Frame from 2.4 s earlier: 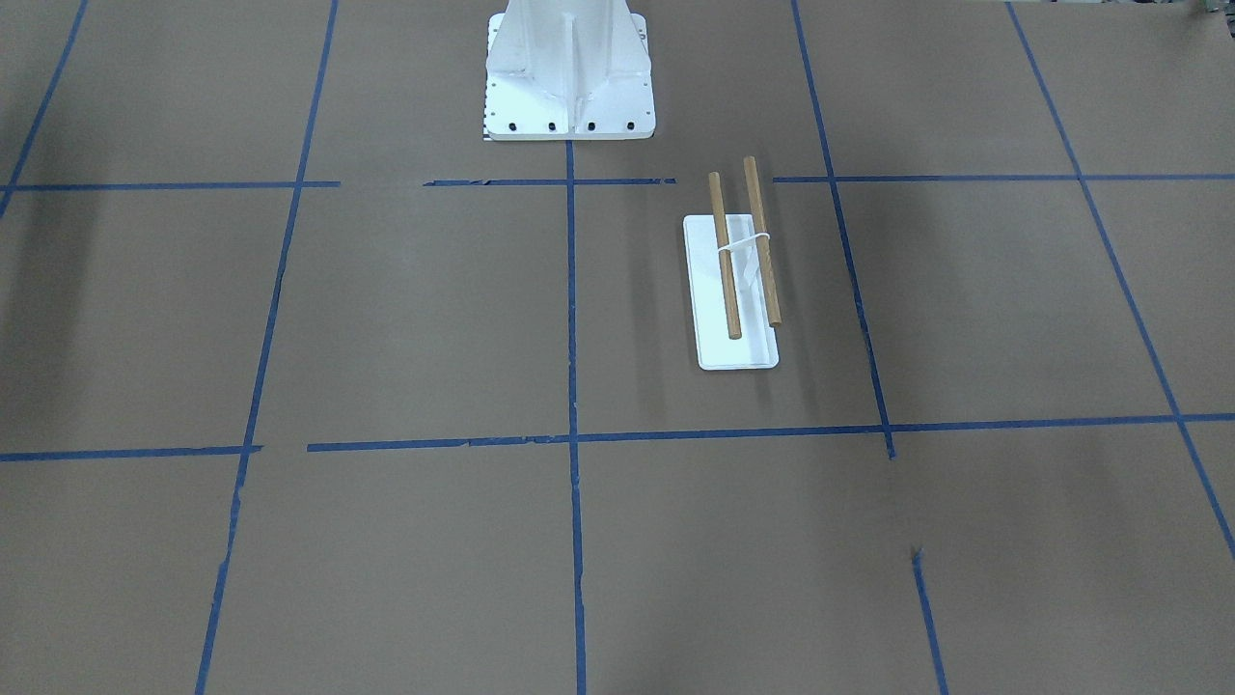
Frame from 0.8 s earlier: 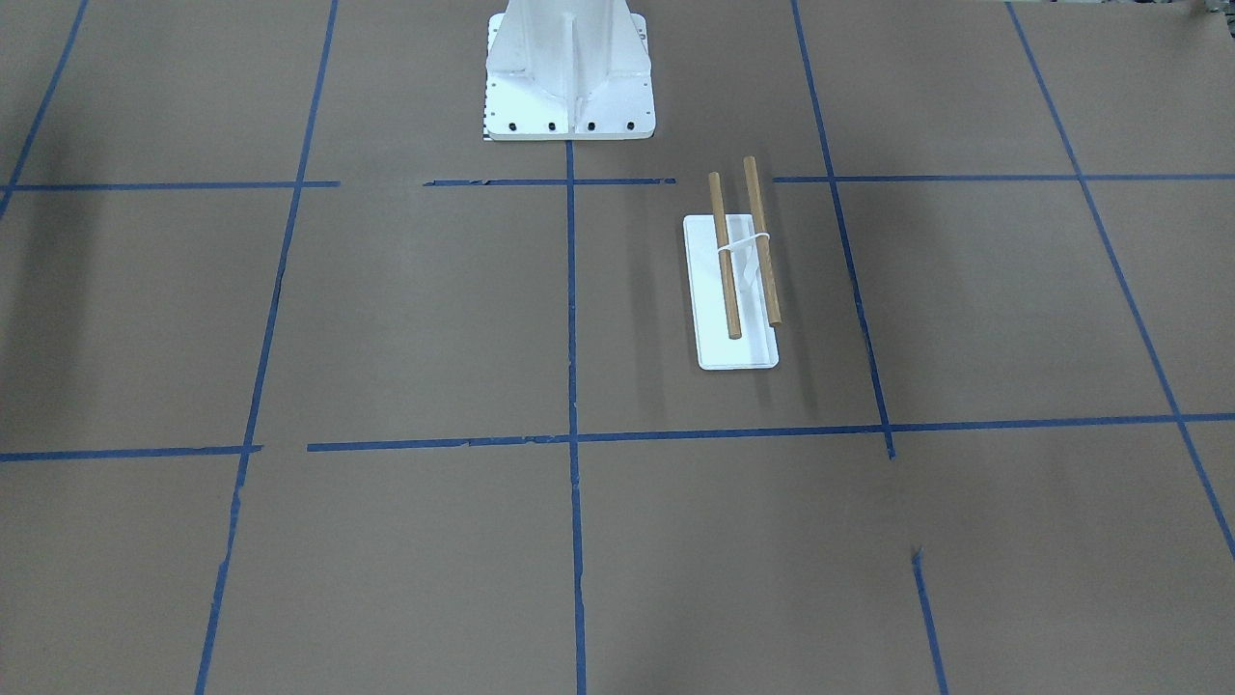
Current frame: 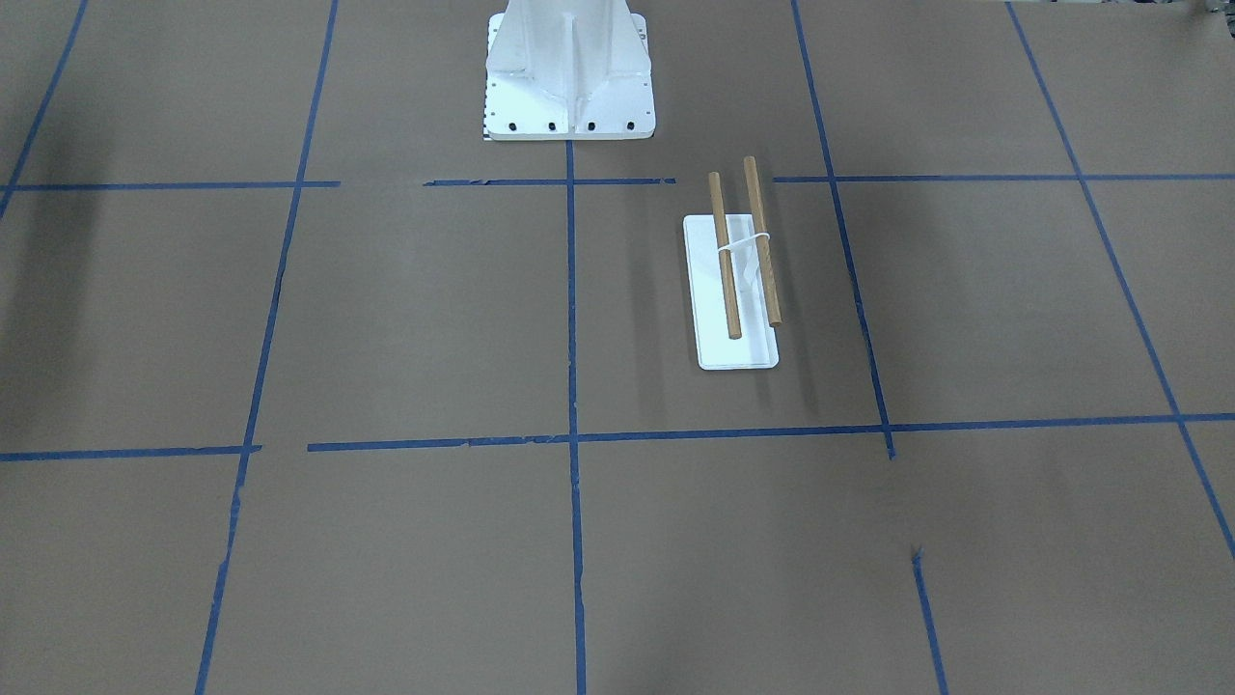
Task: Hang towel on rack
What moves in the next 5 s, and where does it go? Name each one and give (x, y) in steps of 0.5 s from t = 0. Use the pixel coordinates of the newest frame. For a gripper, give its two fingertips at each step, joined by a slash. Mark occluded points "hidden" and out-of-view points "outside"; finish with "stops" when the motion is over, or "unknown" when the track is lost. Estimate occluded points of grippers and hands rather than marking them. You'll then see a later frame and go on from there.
purple towel: hidden hidden hidden hidden hidden hidden (68, 320) (239, 288) (410, 256) (526, 228) (545, 207)
robot's left gripper: outside outside outside outside outside outside outside (1213, 272)/(1146, 245) (1036, 271)/(981, 257) (830, 253)/(779, 261) (705, 230)/(656, 250)
robot's right gripper: outside outside outside outside outside outside outside (262, 196)/(260, 196) (464, 168)/(462, 168) (518, 144)/(516, 144) (537, 135)/(535, 135)

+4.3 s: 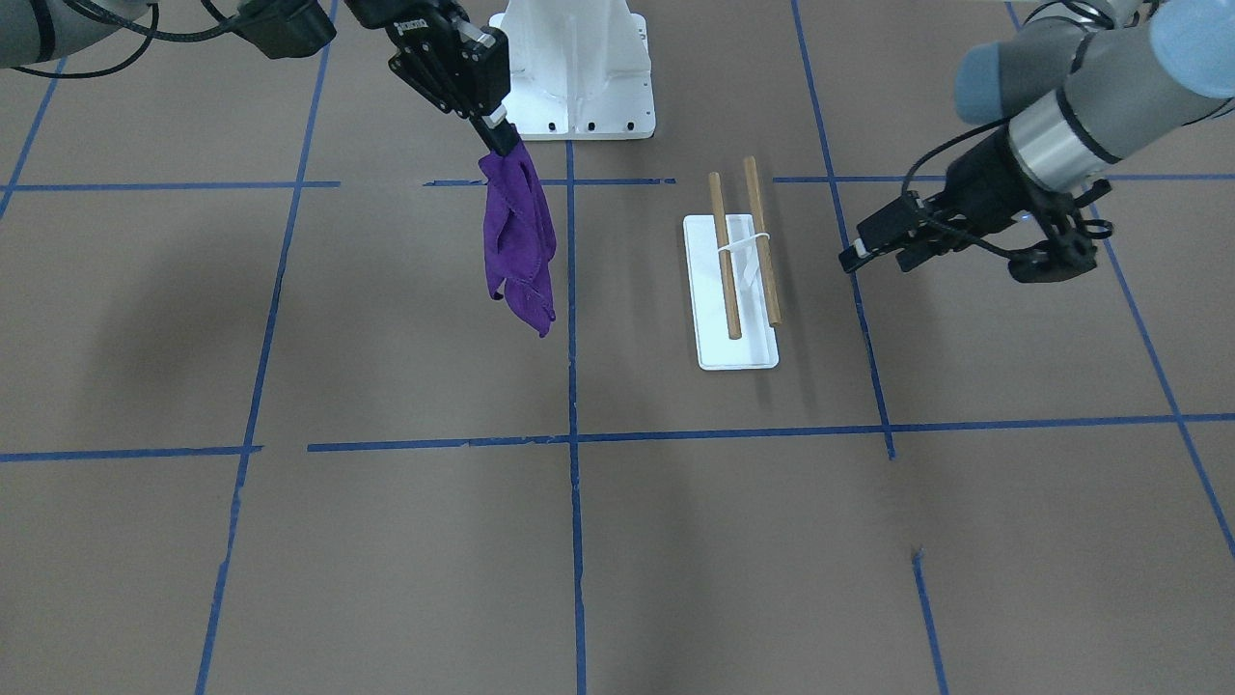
purple towel: (519, 236) (538, 215) (557, 194) (576, 173) (583, 163) (589, 154) (593, 156) (586, 220) (618, 278) (658, 309) (703, 294)
robot's left gripper: (898, 266)/(846, 266) (740, 232)/(692, 250) (664, 229)/(616, 254) (646, 234)/(599, 263) (631, 228)/(583, 258) (613, 234)/(581, 254) (599, 245)/(597, 246) (610, 256)/(609, 257) (623, 279)/(622, 280) (698, 286)/(697, 287) (779, 264)/(778, 265)
robot's right gripper: (510, 149)/(508, 149) (526, 142)/(524, 142) (558, 113)/(556, 113) (580, 77)/(578, 77) (594, 54)/(592, 54) (602, 42)/(600, 43) (591, 48)/(589, 49) (542, 78)/(508, 89) (449, 128)/(395, 135) (368, 193)/(312, 190) (338, 221)/(280, 214)

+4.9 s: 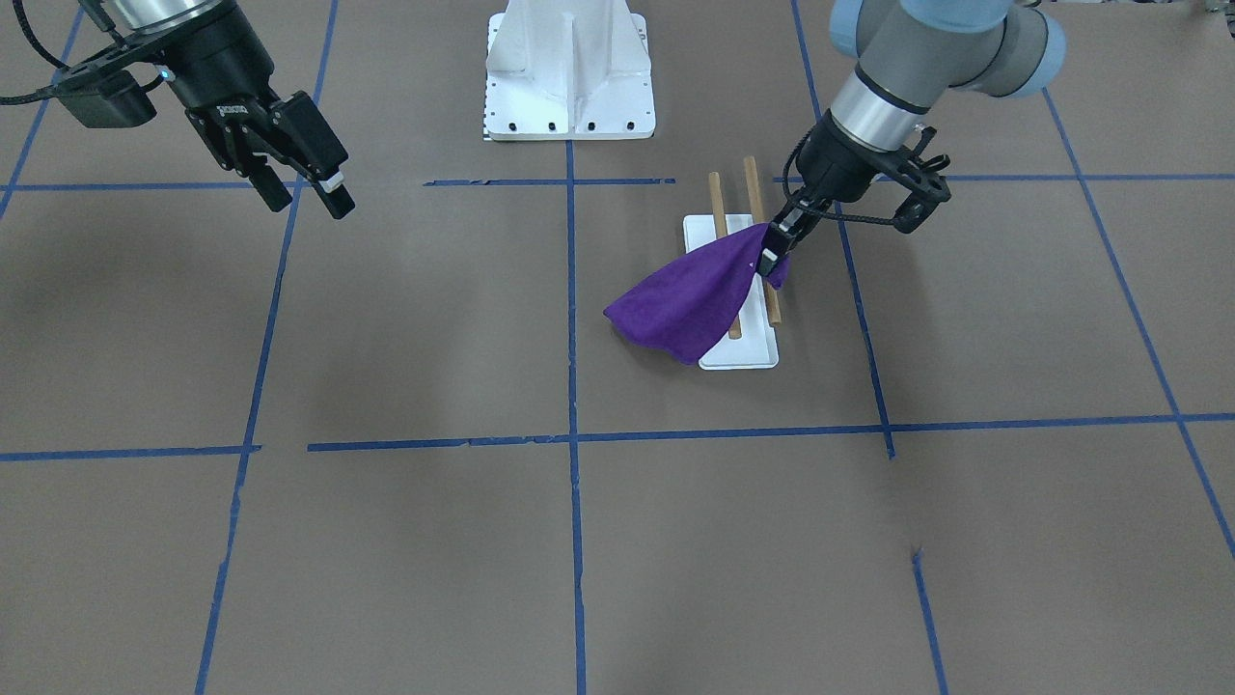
purple towel: (697, 297) (723, 285) (749, 273) (760, 271) (747, 277) (729, 278) stops
robot's left gripper: (759, 272)/(758, 273) (846, 257)/(845, 258) (866, 263)/(865, 264) (869, 279)/(868, 279) (881, 287)/(865, 302) (920, 280)/(876, 301) (1046, 285)/(986, 290) outside/(1158, 250) outside/(1222, 208) outside/(1216, 197) outside/(1215, 197)
robot's right gripper: (345, 214)/(288, 208) (322, 237)/(262, 229) (294, 248)/(231, 239) (291, 251)/(228, 241) (290, 251)/(227, 242) (251, 262)/(184, 251) (116, 283)/(32, 277) outside outside outside outside

